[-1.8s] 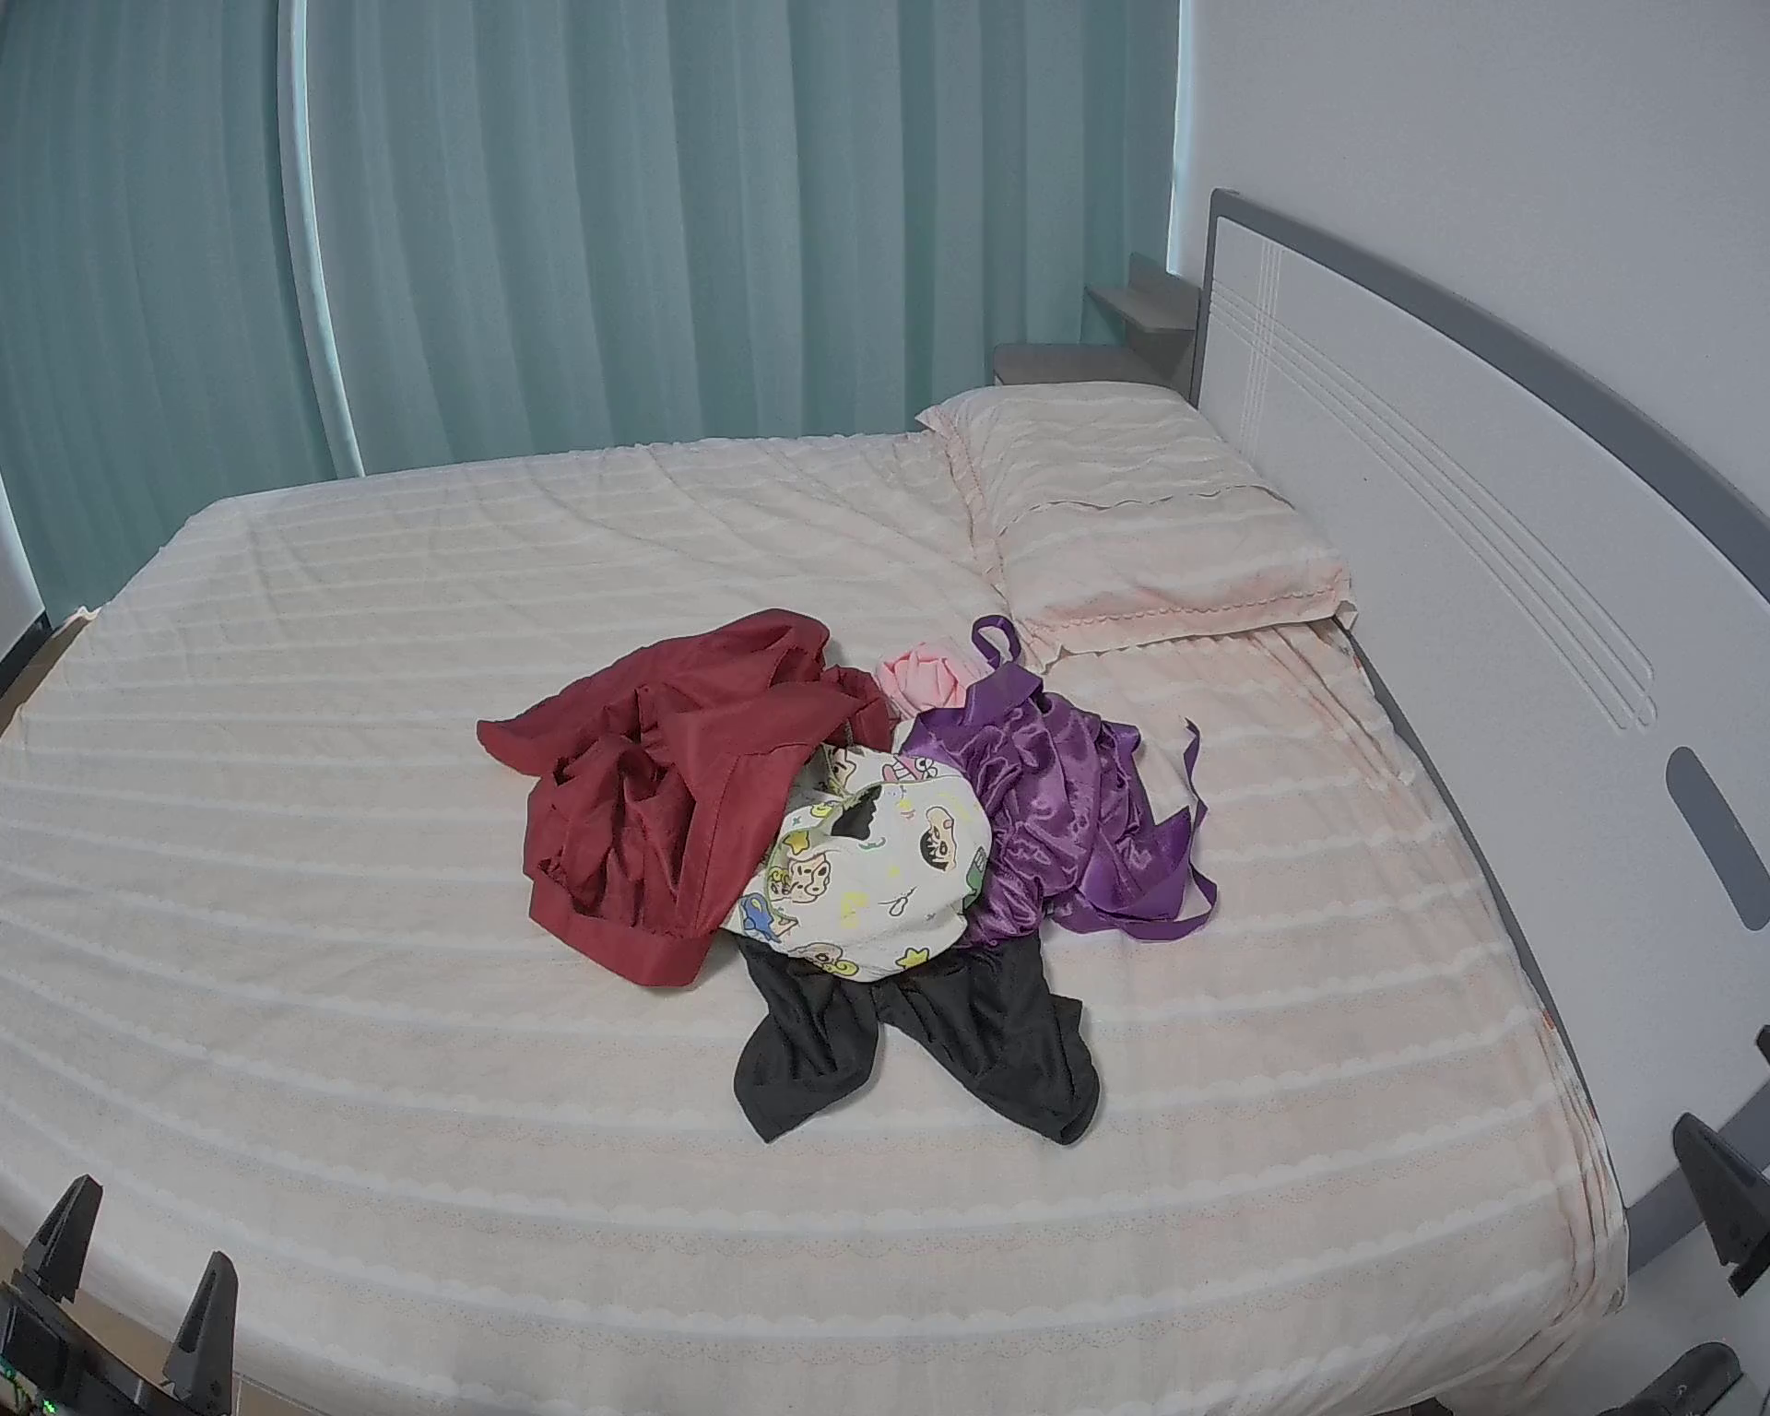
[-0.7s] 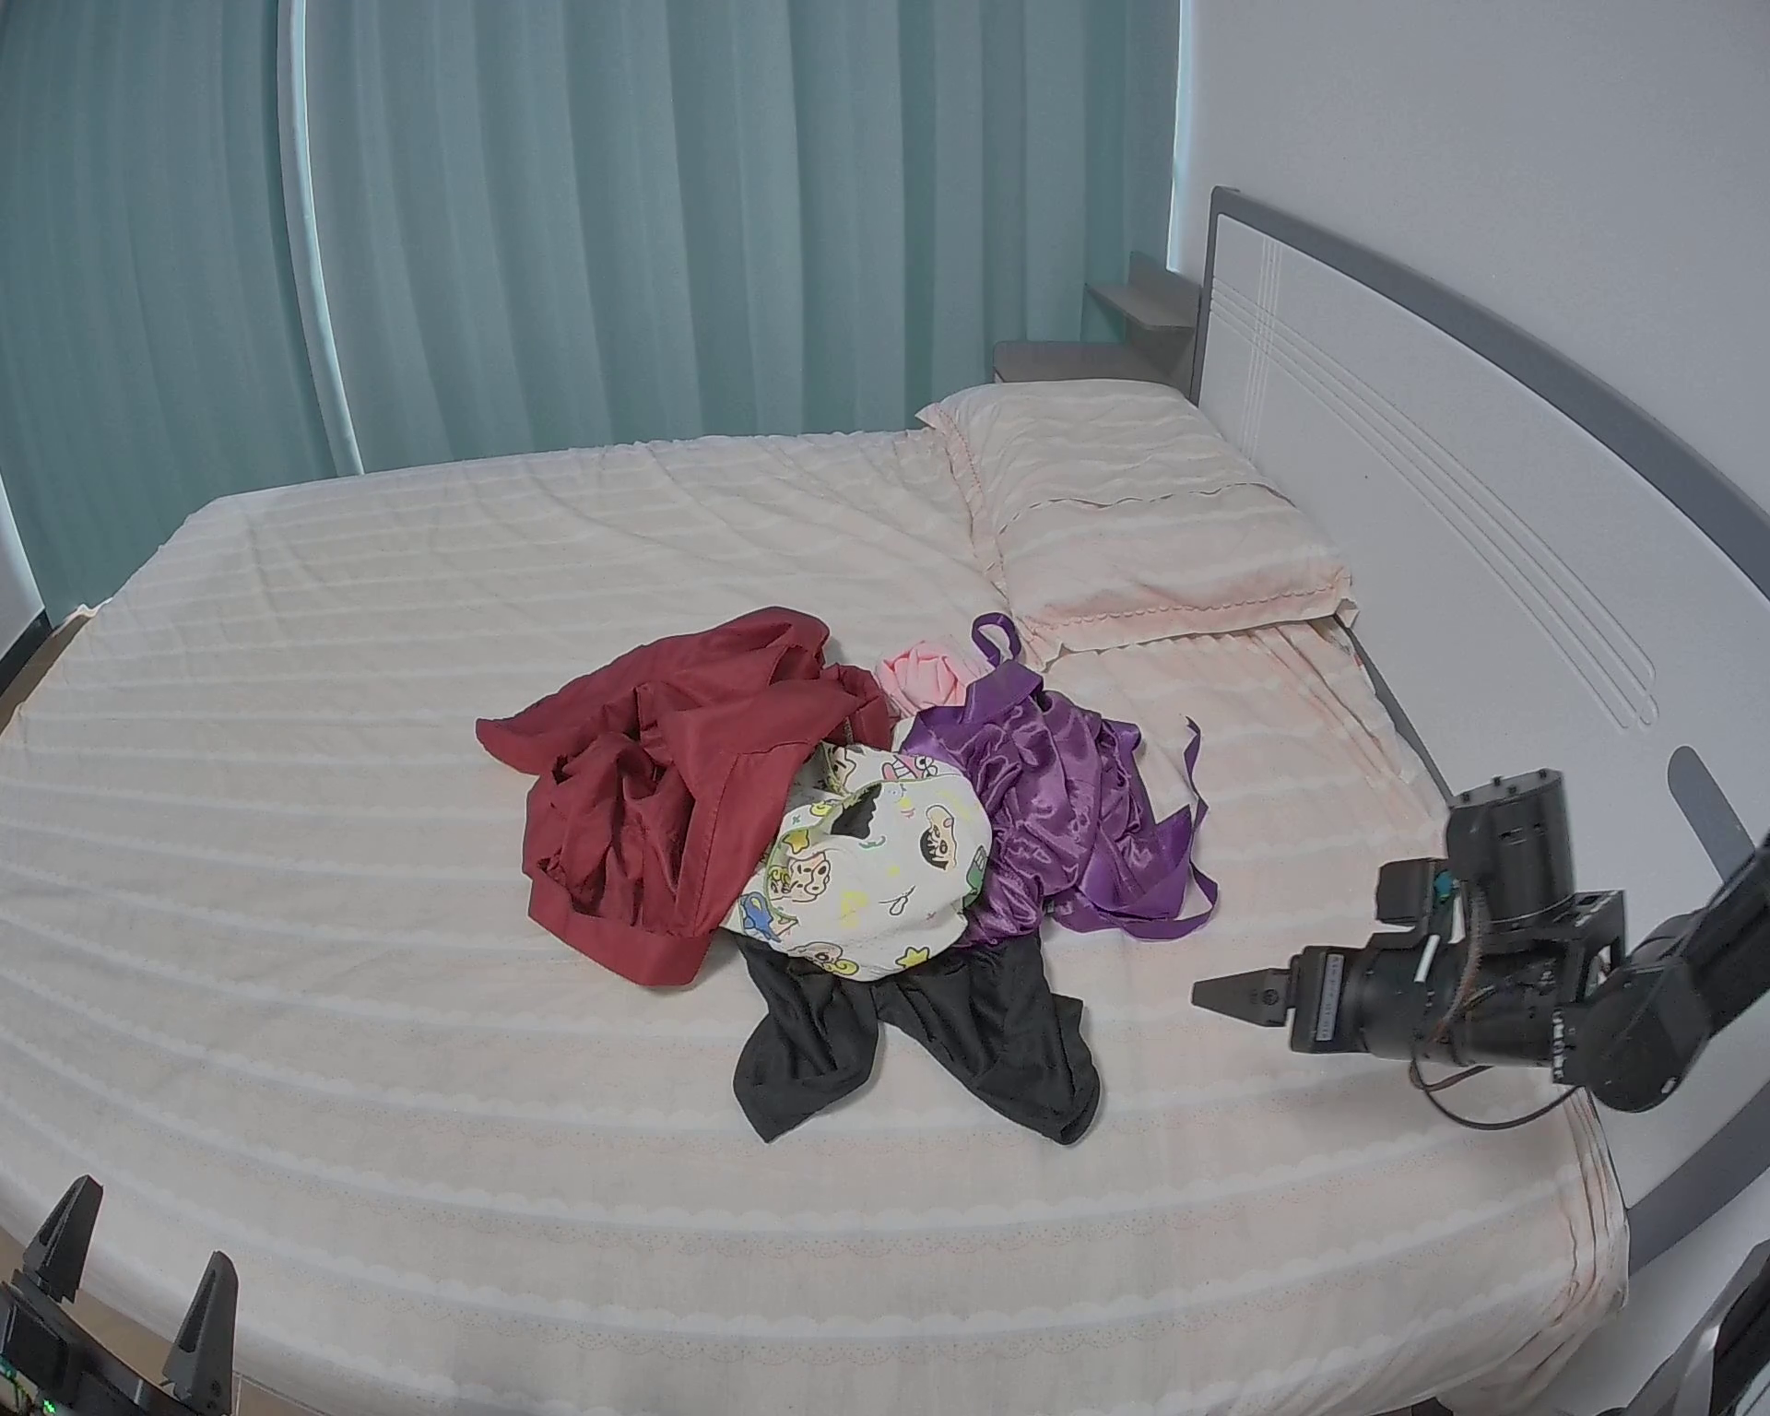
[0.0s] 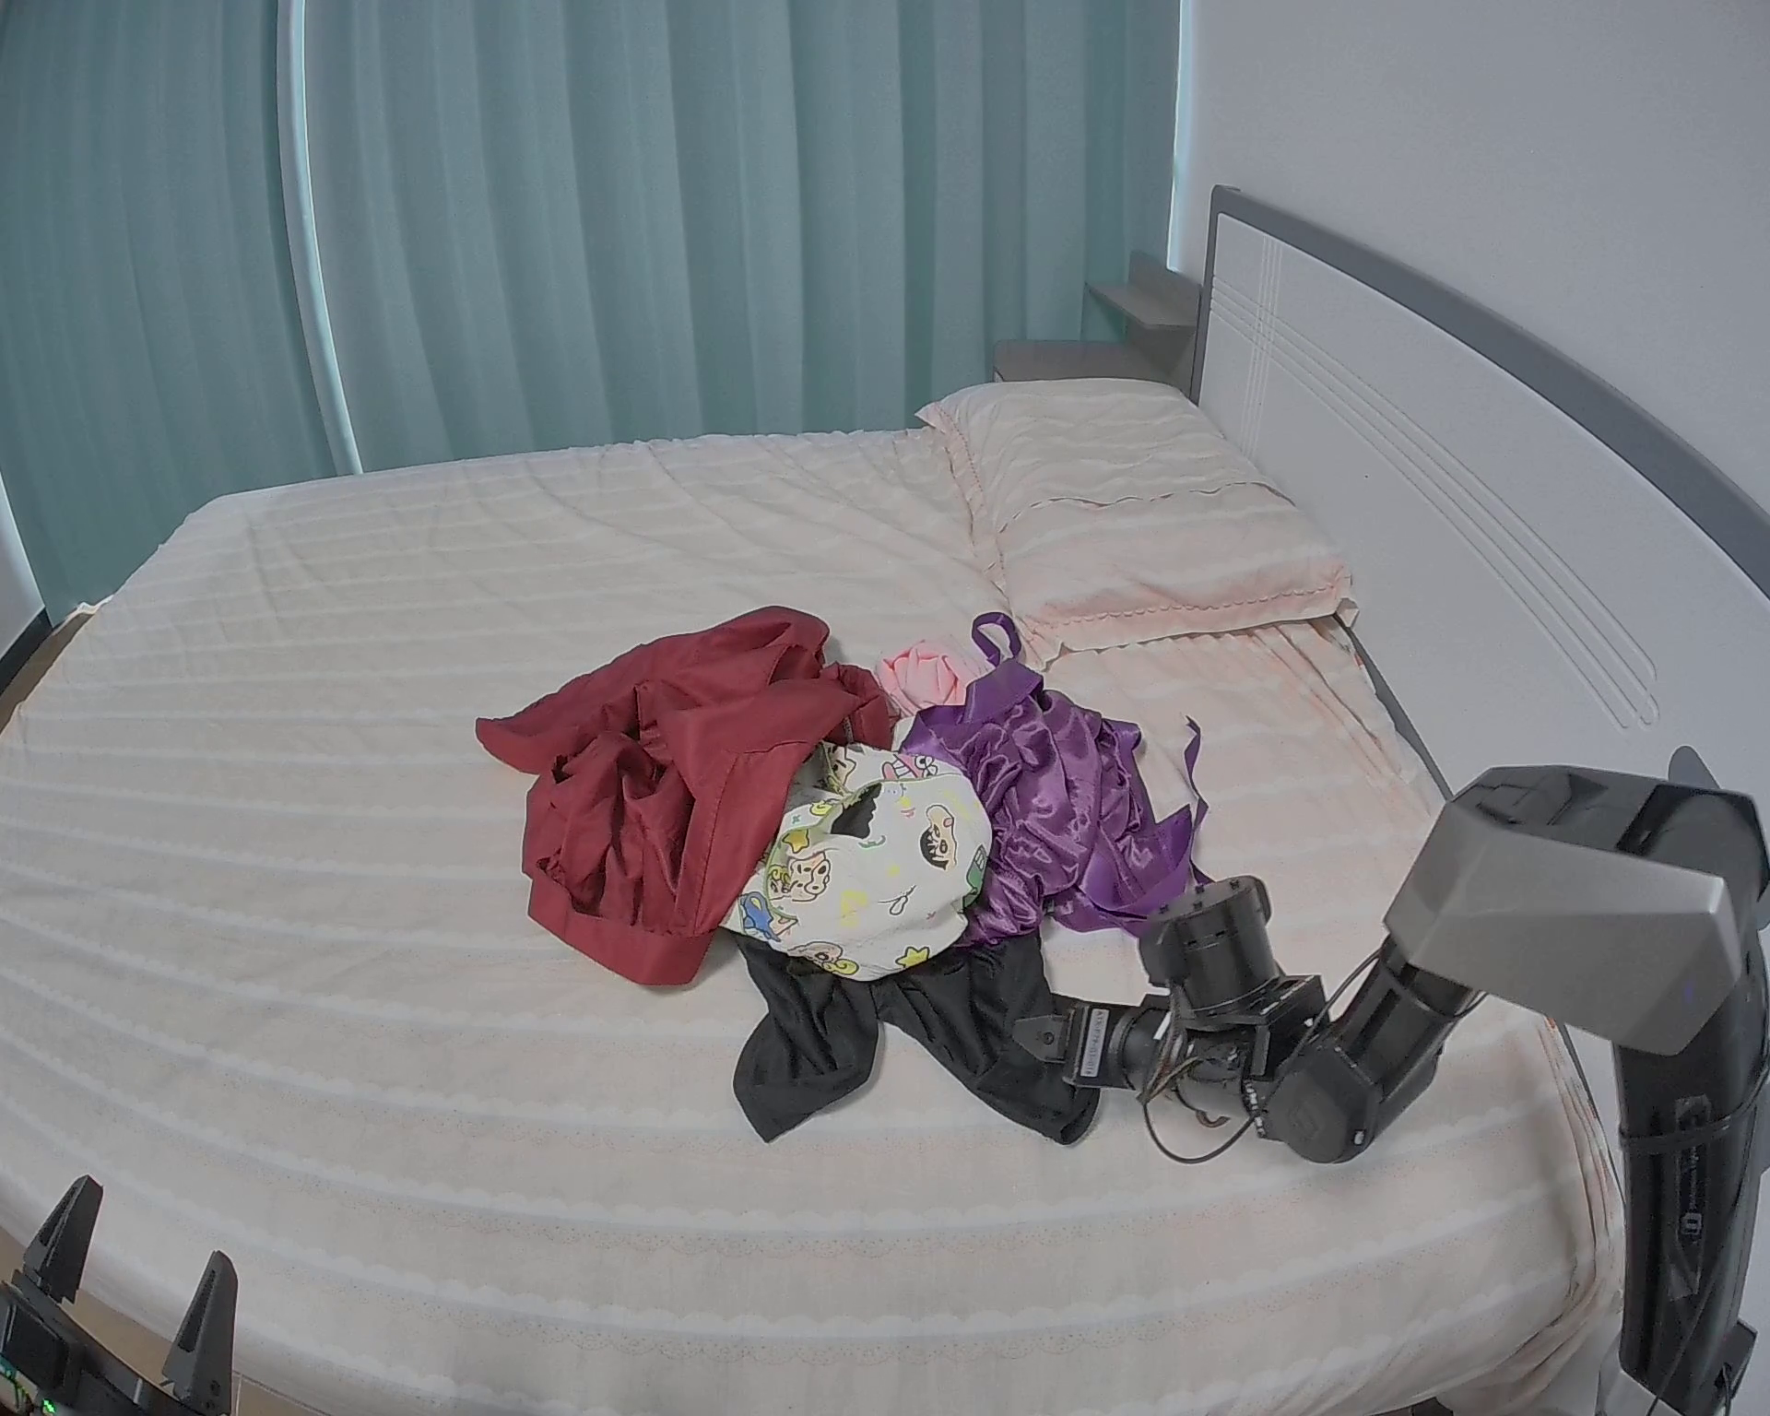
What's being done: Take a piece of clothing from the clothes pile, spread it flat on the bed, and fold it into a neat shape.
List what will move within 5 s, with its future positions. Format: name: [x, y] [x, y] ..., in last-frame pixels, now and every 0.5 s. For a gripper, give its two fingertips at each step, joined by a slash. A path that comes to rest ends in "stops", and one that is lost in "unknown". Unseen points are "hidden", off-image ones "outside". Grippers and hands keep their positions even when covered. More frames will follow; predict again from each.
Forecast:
black T-shirt: [913, 1007] [913, 1007] [913, 1007] [940, 1008] [963, 1010] [967, 1013] [972, 1016] [975, 1019] [977, 1019] [973, 1018] [983, 1036]
robot's left gripper: [94, 1182]/[219, 1254] [93, 1182]/[218, 1254] [92, 1180]/[222, 1257] [94, 1102]/[207, 1237] [346, 1118]/[455, 1208] [528, 1101]/[662, 1110] [704, 1101]/[837, 1092] [742, 1093]/[849, 1084] [787, 1082]/[797, 1080] [725, 1014]/[736, 1011] [587, 841]/[597, 835]
robot's right gripper: [1026, 1022]/[1142, 1035] [1014, 1062]/[1044, 1064] [1044, 1068]/[1052, 1069] [1142, 1065]/[1149, 1066] [1174, 1077]/[1180, 1079] [1189, 1092]/[1196, 1094] [1194, 1102]/[1201, 1105] [1192, 1110]/[1199, 1112] [1189, 1125]/[1196, 1127] [1188, 1050]/[1194, 1051] [1396, 735]/[1397, 739]

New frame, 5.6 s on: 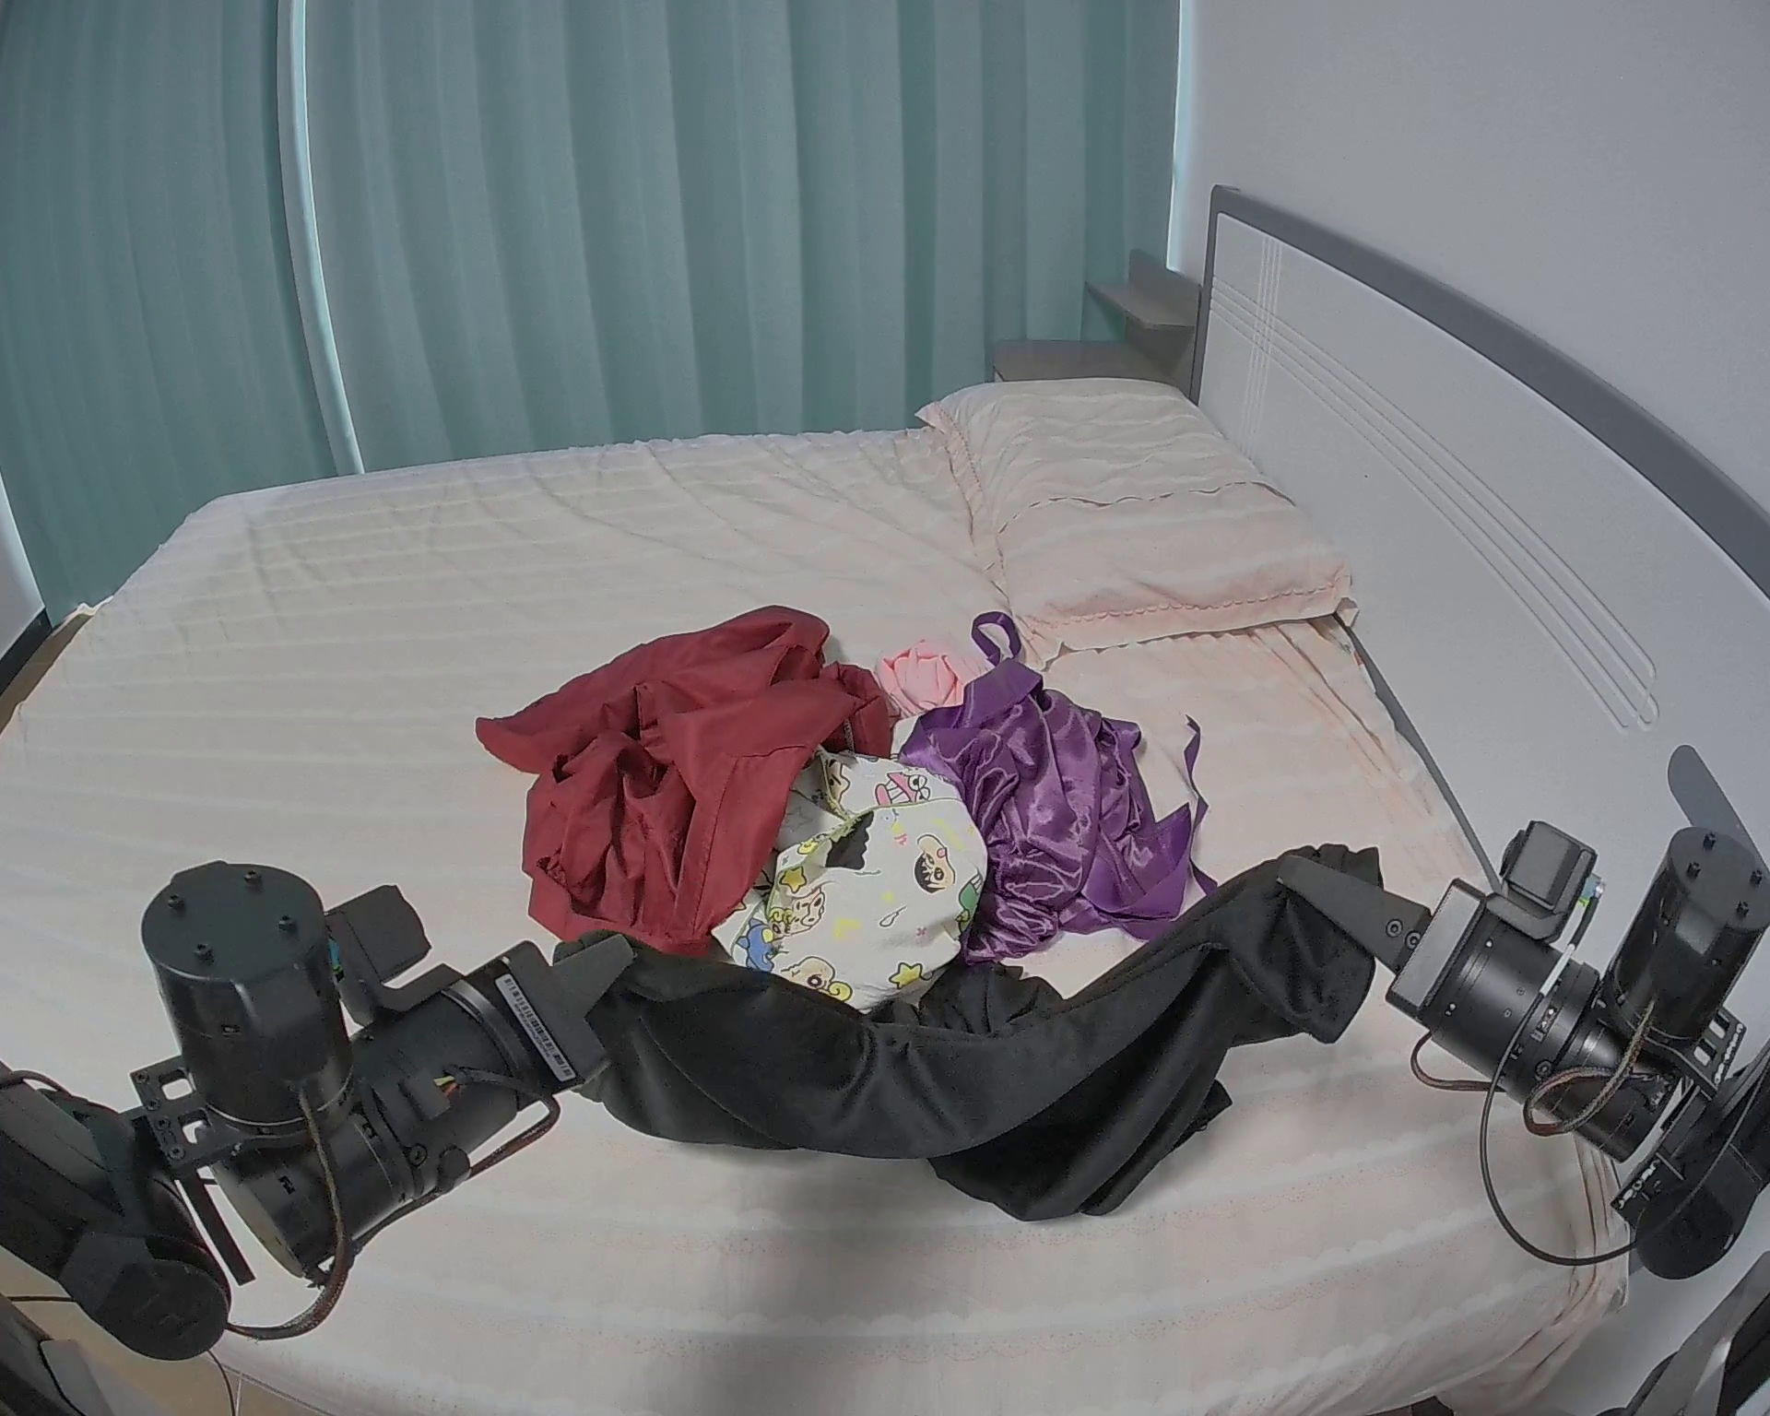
black T-shirt: [996, 1056] [985, 1034] [979, 1029] [988, 1032] [996, 1035] [1007, 1040] [1019, 1036] [1029, 1040] [1037, 1050] [1037, 1048] [1020, 1027]
robot's left gripper: [610, 953]/[620, 948] [622, 978]/[632, 973] [616, 970]/[626, 965] [603, 970]/[612, 965] [585, 962]/[595, 956] [557, 971]/[566, 966] [550, 963]/[559, 958] [557, 971]/[566, 967] [573, 989]/[583, 985] stops
robot's right gripper: [1291, 866]/[1295, 870] [1272, 894]/[1276, 897] [1271, 890]/[1275, 893] [1279, 876]/[1283, 879] [1275, 877]/[1279, 880] [1277, 867]/[1280, 870] [1269, 872]/[1273, 875] [1257, 883]/[1261, 886] [1247, 893]/[1251, 896] [1252, 891]/[1256, 893] [1276, 875]/[1280, 877]

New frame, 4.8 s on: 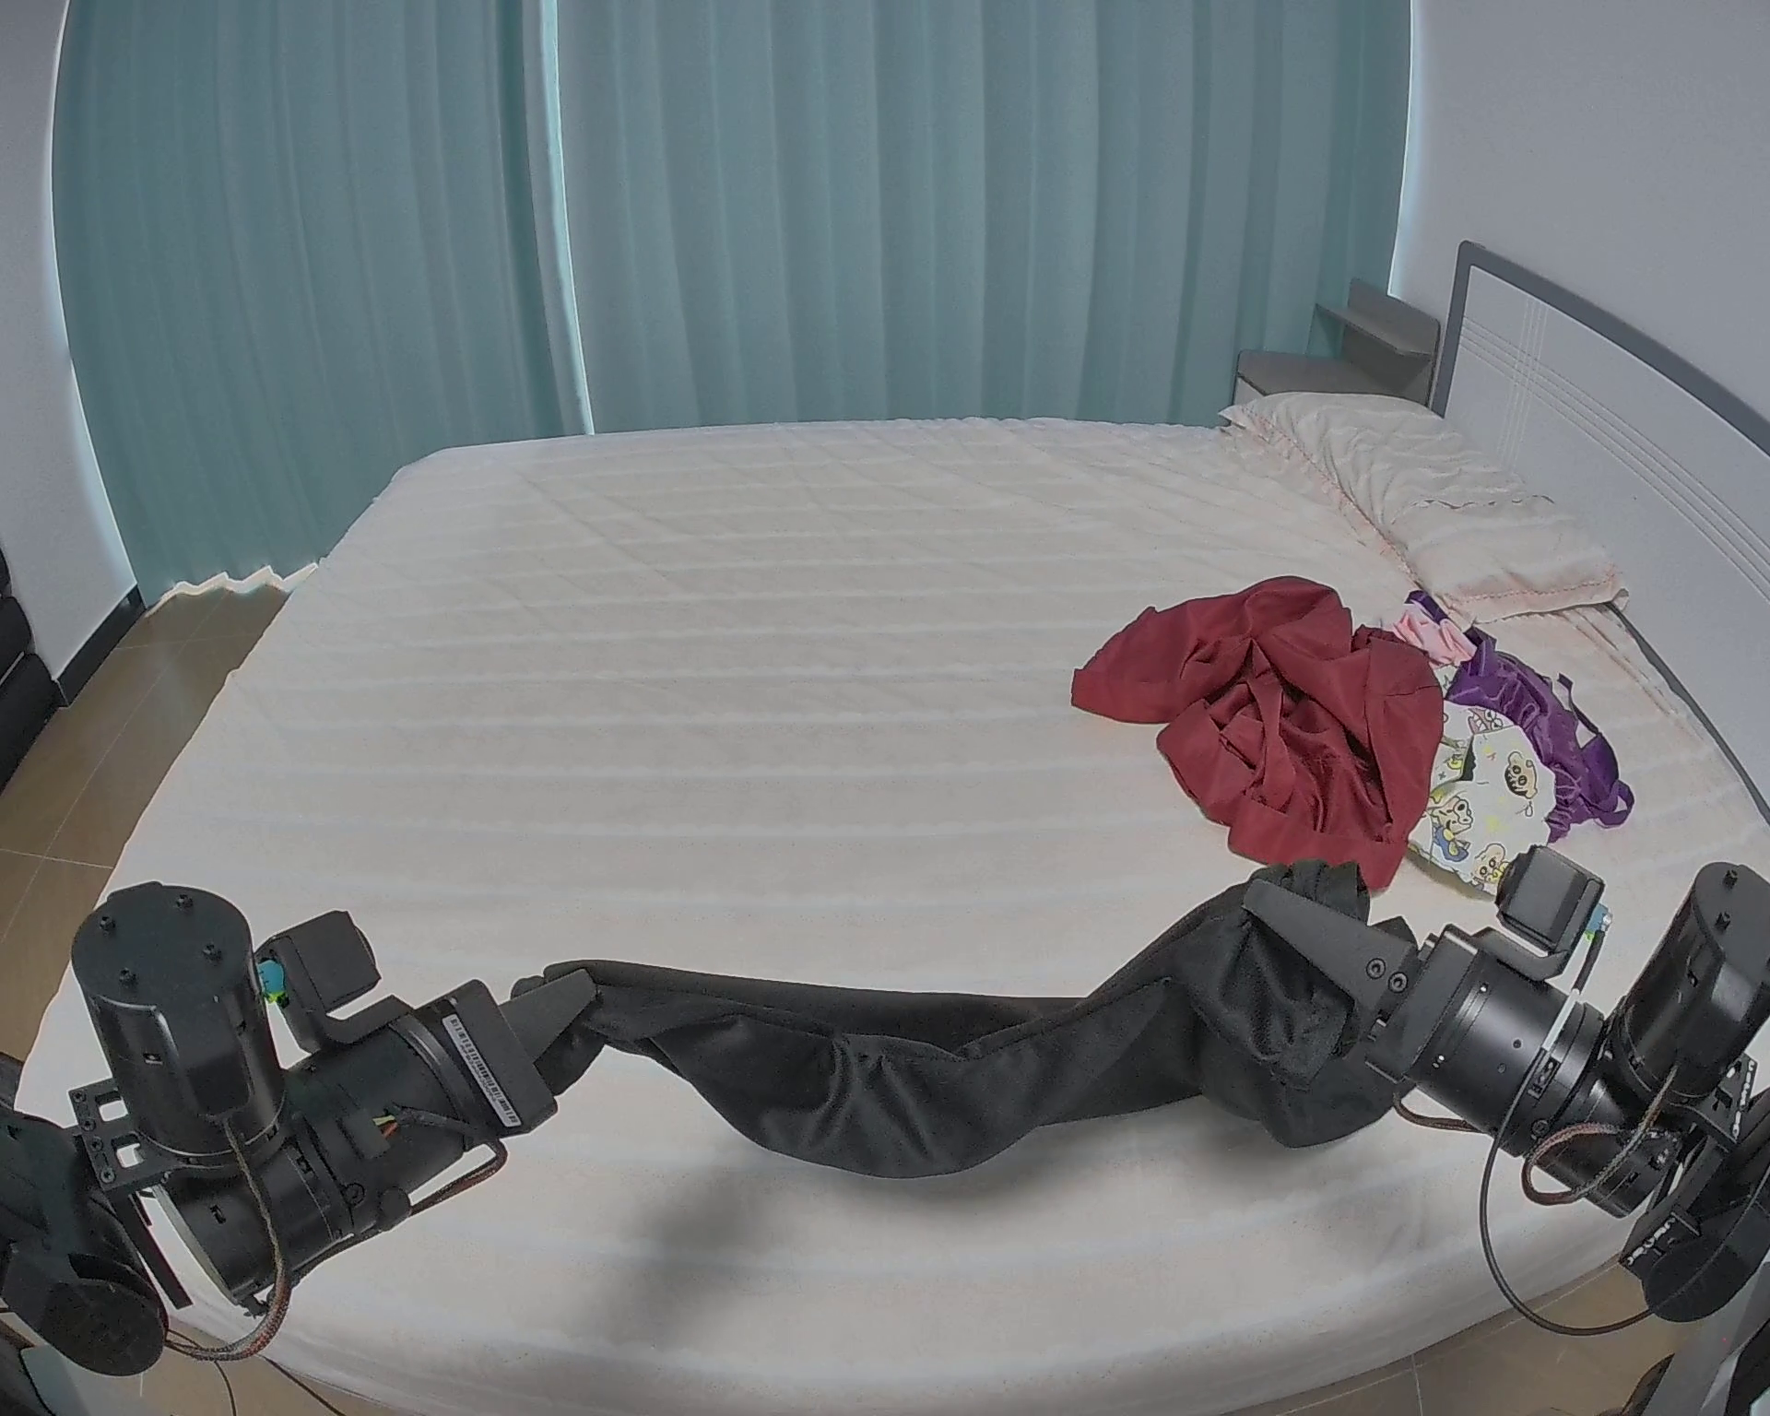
black T-shirt: [1034, 1045] [1014, 996] [1044, 906] [1013, 814] [973, 892] [974, 1002] [976, 1095] stops
robot's left gripper: [573, 988]/[583, 984] [552, 955]/[562, 950] [471, 829]/[480, 821] [455, 697]/[465, 686] [548, 701]/[558, 692] [624, 774]/[633, 768] [609, 848]/[698, 786] [539, 875]/[633, 806] [526, 971]/[627, 903] [541, 1058]/[638, 984] [558, 1120]/[659, 1048]
robot's right gripper: [1259, 891]/[1263, 893] [1336, 822]/[1339, 823] [1482, 521]/[1480, 528] [1416, 309]/[1418, 318] [1287, 476]/[1291, 484] [1216, 599]/[1221, 604] [1143, 680]/[1202, 726] [1188, 761]/[1271, 821] [1207, 727]/[1270, 815] [1214, 895]/[1303, 960] [1268, 974]/[1352, 1039]

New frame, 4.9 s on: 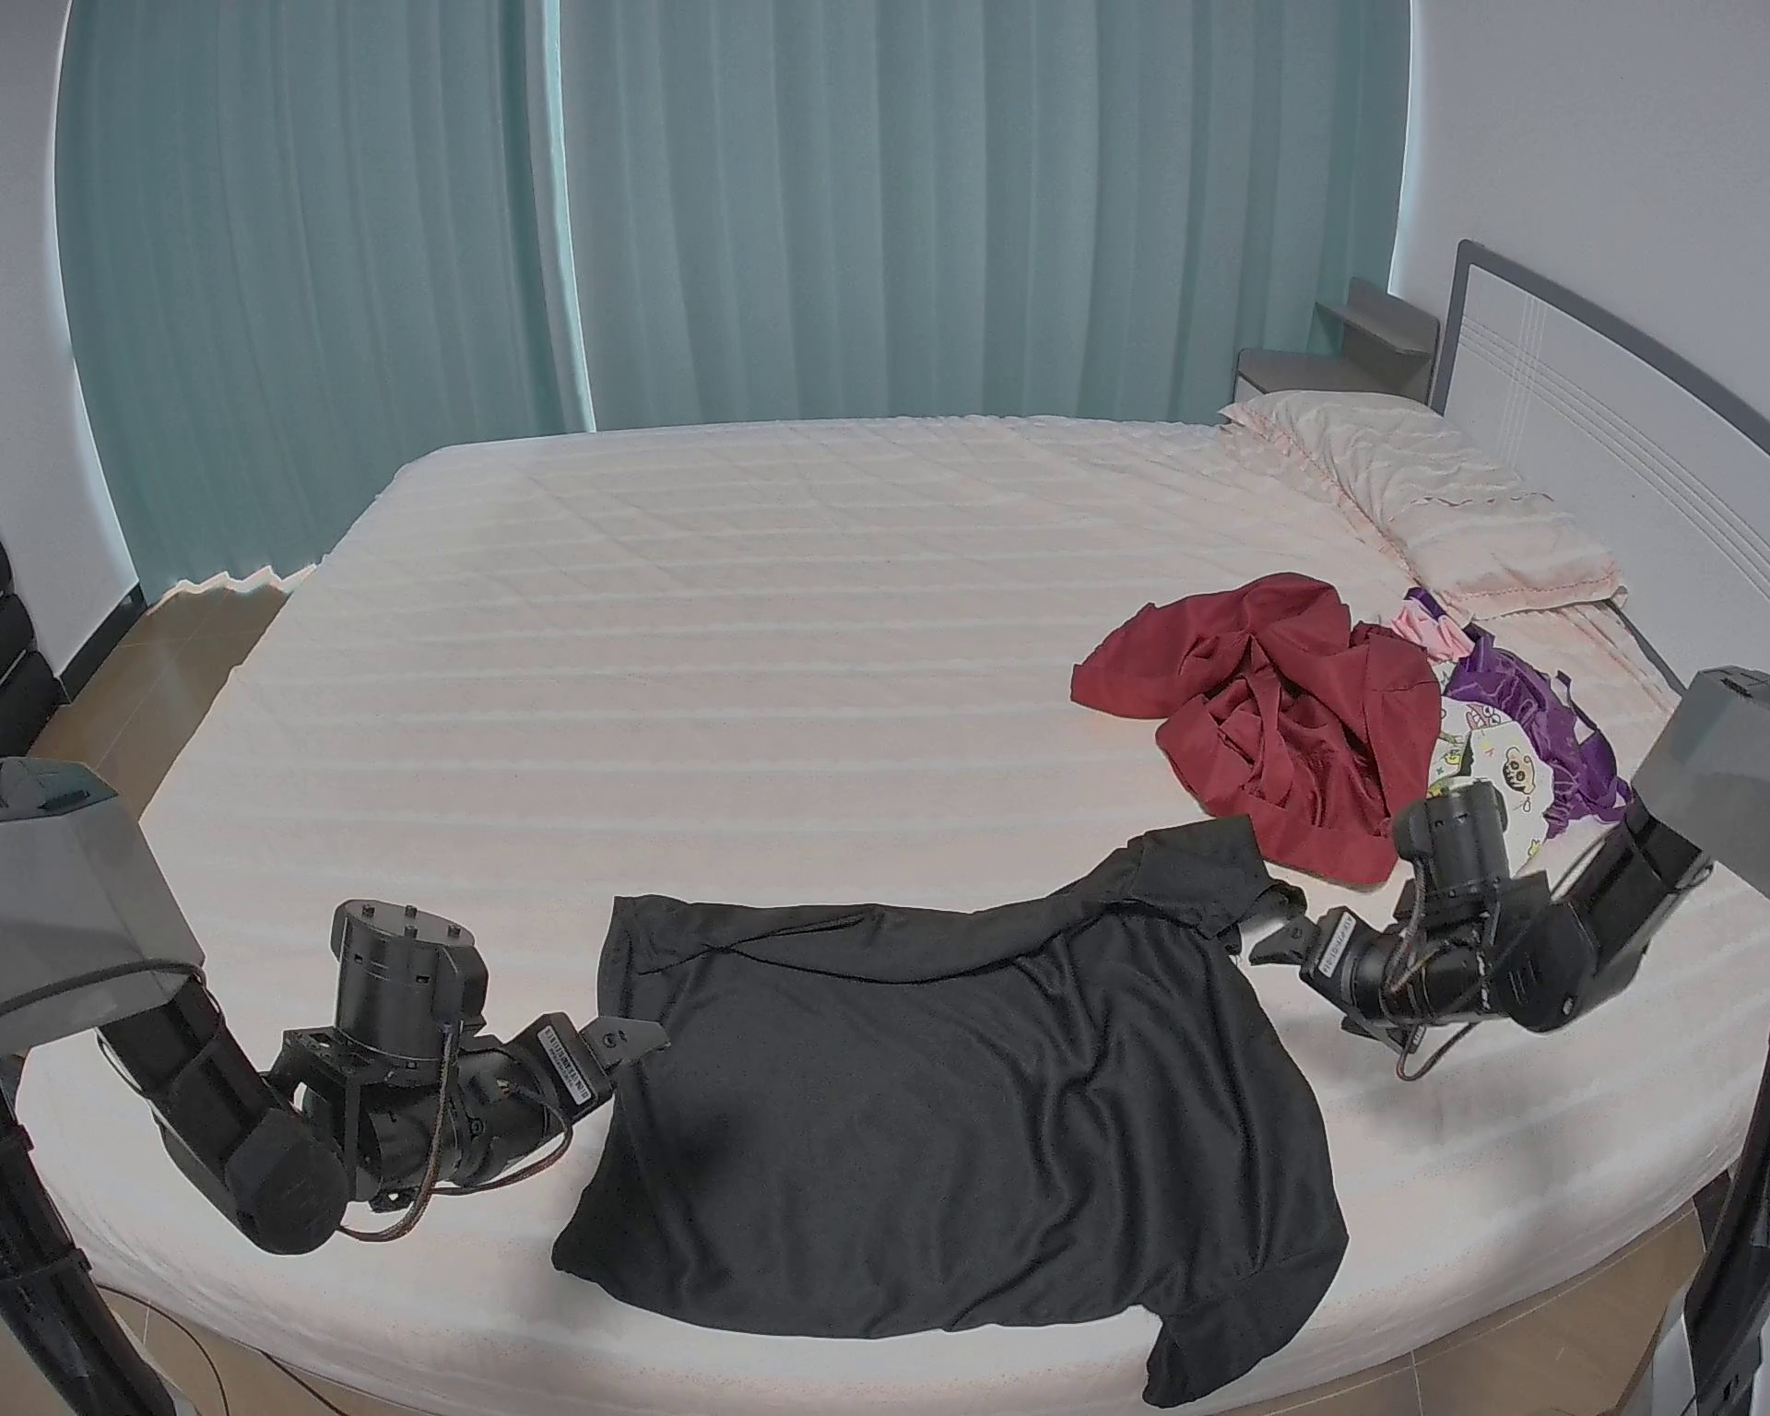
black T-shirt: [968, 1103] [964, 1070] [961, 1051] [958, 1049] [953, 1056] [950, 1049] [953, 1016] stops
robot's left gripper: [557, 1109]/[658, 1037] [558, 1180]/[662, 1113] [553, 1199]/[660, 1139] [591, 1185]/[614, 1173] [545, 1243]/[552, 1241] [528, 1219]/[535, 1217] [521, 1138]/[527, 1135] [523, 1153]/[528, 1150] stops
robot's right gripper: [1257, 954]/[1344, 1019] [1305, 1076]/[1381, 1128] [1288, 1122]/[1368, 1166] [1267, 1156]/[1355, 1186] [1253, 1175]/[1349, 1187] [1276, 1174]/[1287, 1175] [1244, 1037]/[1250, 1039] [1201, 1004]/[1285, 1025] [1195, 1127]/[1276, 1145] [1148, 1169]/[1216, 1175] [1259, 1197]/[1264, 1196]

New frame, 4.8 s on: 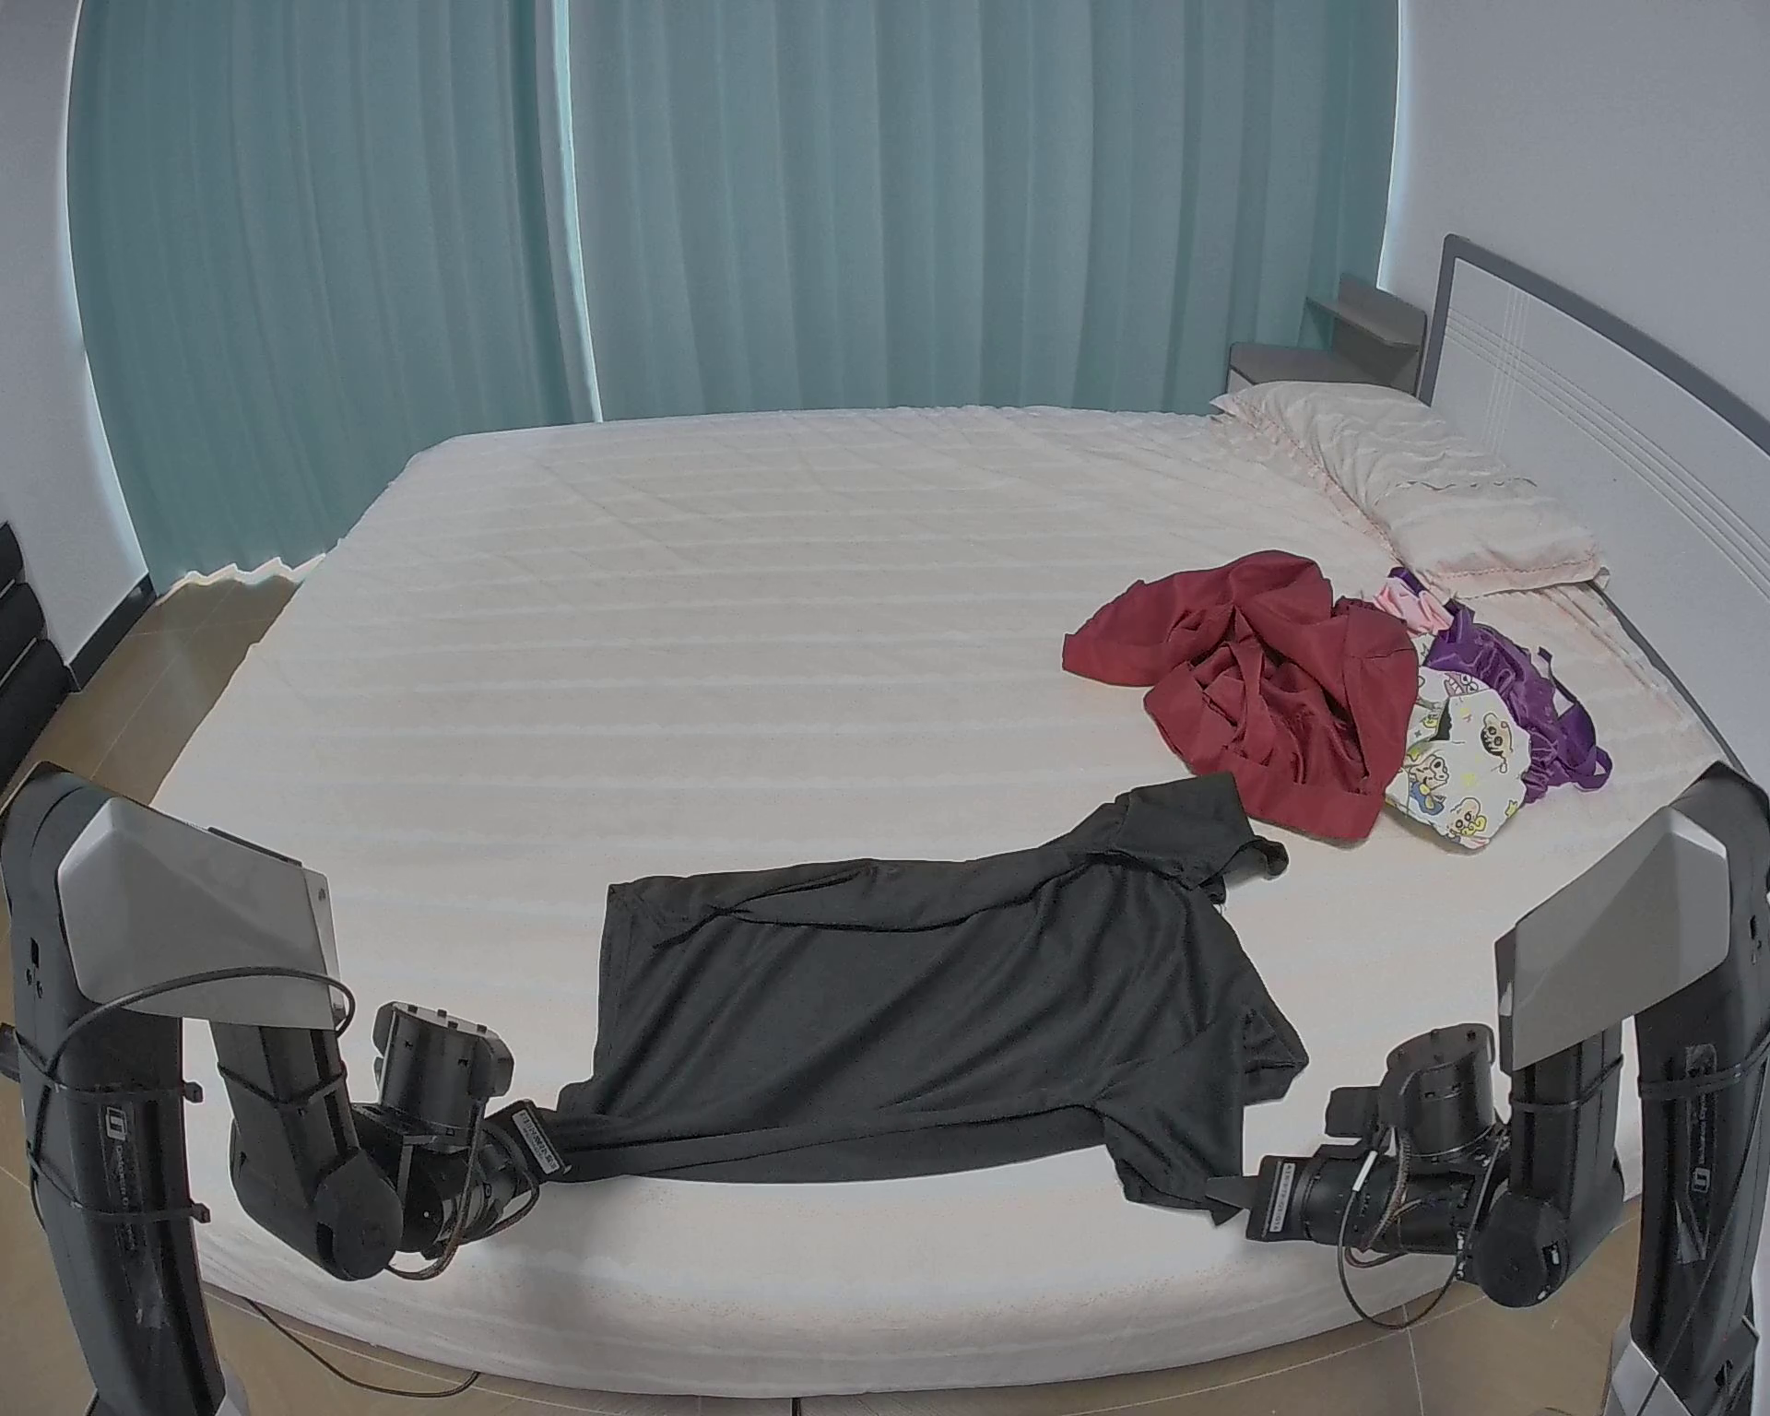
black T-shirt: [949, 1009] [944, 1044] [938, 1057] [935, 1062] [933, 1075] [929, 1121] [936, 1160] [956, 1164] [971, 1167] stops
robot's left gripper: [520, 1151]/[526, 1147] [496, 1187]/[502, 1185] [502, 1254]/[520, 1253] [454, 1207]/[577, 1187] [462, 1111]/[566, 1056] [465, 1105]/[569, 1048] [476, 1093]/[574, 1028] [479, 1102]/[578, 1038] [551, 1041]/[642, 962] [614, 1052]/[709, 982] [663, 1027]/[675, 1020]
robot's right gripper: [1212, 1184]/[1218, 1184] [1296, 1250]/[1302, 1248] [1297, 1265]/[1325, 1253] [1264, 1172]/[1361, 1153] [1254, 1049]/[1339, 1070] [1250, 1049]/[1335, 1071] [1246, 1060]/[1332, 1081] stops

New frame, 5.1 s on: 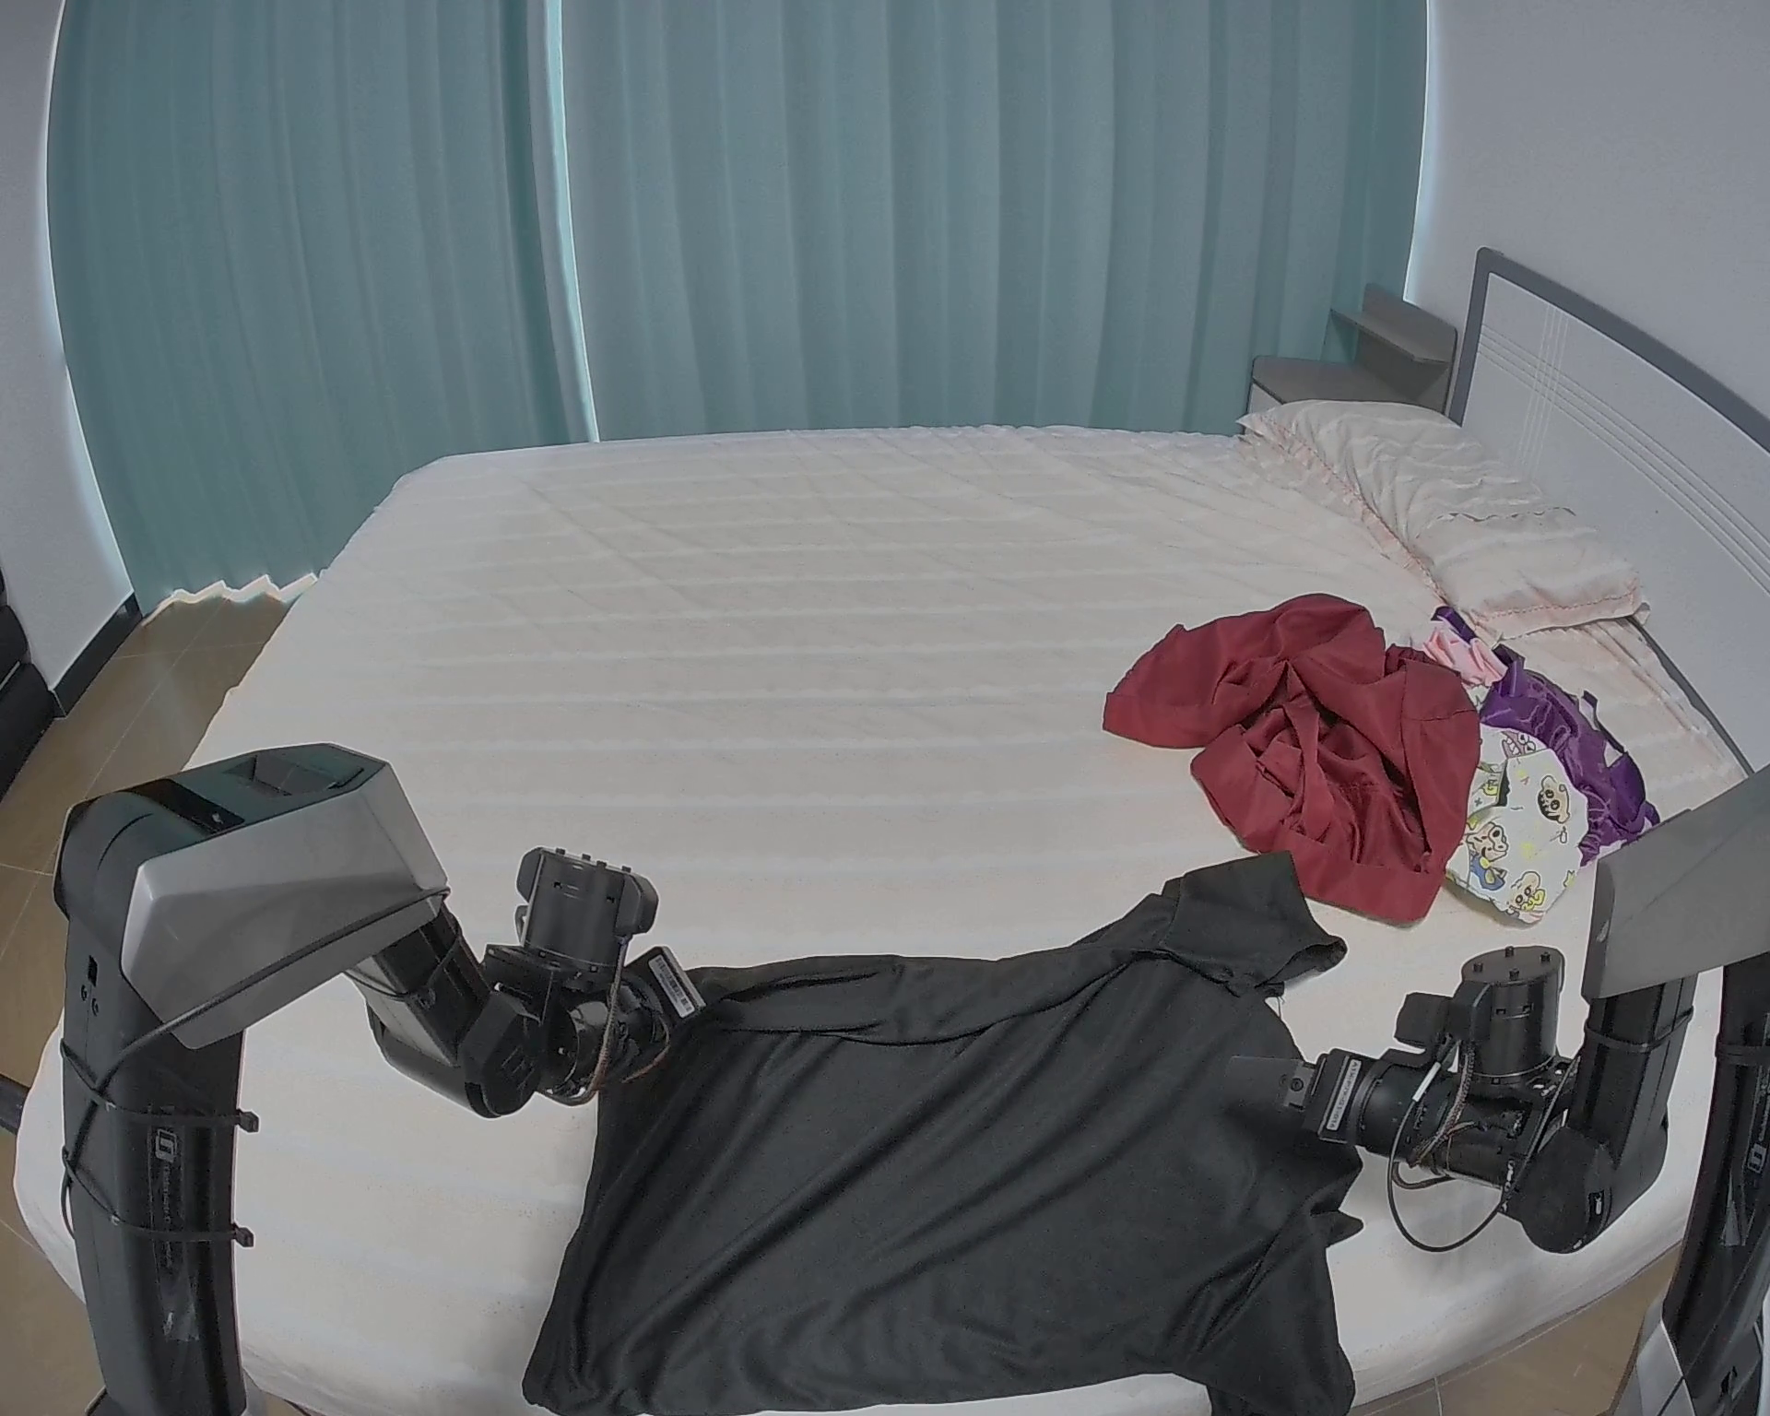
black T-shirt: [971, 1164] [954, 1145] [940, 1134] stops
robot's left gripper: [658, 1010]/[663, 1006] [600, 903]/[605, 899] [580, 877]/[585, 873] [578, 878]/[583, 874] [541, 920]/[618, 864] [532, 945]/[619, 885] [530, 948]/[615, 885] [523, 964]/[608, 898] [512, 991]/[598, 921] [536, 1036]/[623, 962] [542, 1043]/[628, 968]
robot's right gripper: [1235, 1062]/[1321, 1085] [1235, 1061]/[1321, 1083] [1226, 981]/[1309, 1012] [1231, 932]/[1311, 982] [1228, 920]/[1302, 981] [1271, 926]/[1274, 929] [1267, 776]/[1271, 780] [1208, 736]/[1274, 806] [1158, 793]/[1232, 863] [1097, 836]/[1177, 900] [1085, 725]/[1160, 790]

